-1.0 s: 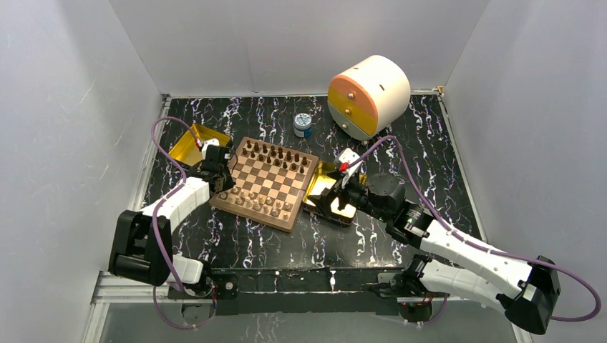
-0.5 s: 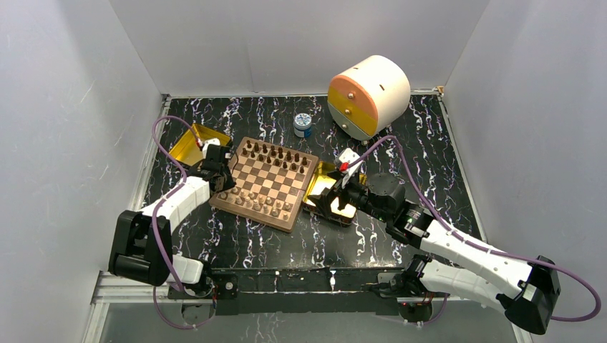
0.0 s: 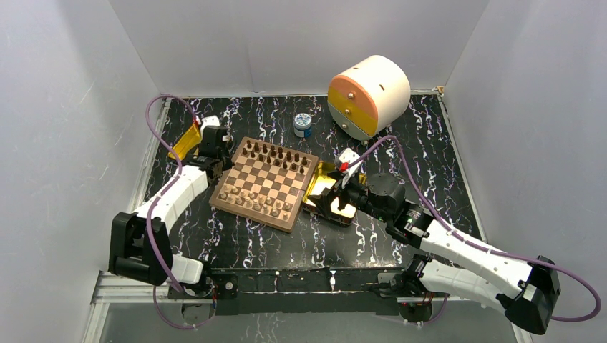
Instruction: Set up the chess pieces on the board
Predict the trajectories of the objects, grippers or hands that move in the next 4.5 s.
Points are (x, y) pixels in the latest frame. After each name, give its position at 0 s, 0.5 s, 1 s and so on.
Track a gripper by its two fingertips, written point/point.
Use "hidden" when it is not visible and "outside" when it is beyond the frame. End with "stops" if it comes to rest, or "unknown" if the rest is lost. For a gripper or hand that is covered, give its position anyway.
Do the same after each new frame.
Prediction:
yellow metal tin tray: (196, 145) (196, 147) (202, 152) (205, 153) (208, 154) (209, 154) (208, 154) (203, 151) stops
robot's left gripper: (221, 162)/(224, 161) (210, 158)/(211, 157) (210, 157)/(211, 157) (214, 153)/(215, 152) (220, 153)/(221, 153) (223, 149)/(224, 148) (223, 138)/(232, 136) (247, 144)/(271, 147) (247, 160)/(269, 161) (245, 161)/(267, 161)
robot's right gripper: (308, 195)/(327, 174) (309, 195)/(328, 174) (309, 195)/(328, 174) (309, 194)/(329, 173) (309, 194)/(329, 173) (309, 194)/(329, 174) (310, 196)/(331, 178) (324, 188)/(350, 185) (338, 180)/(365, 179) (339, 179)/(367, 179)

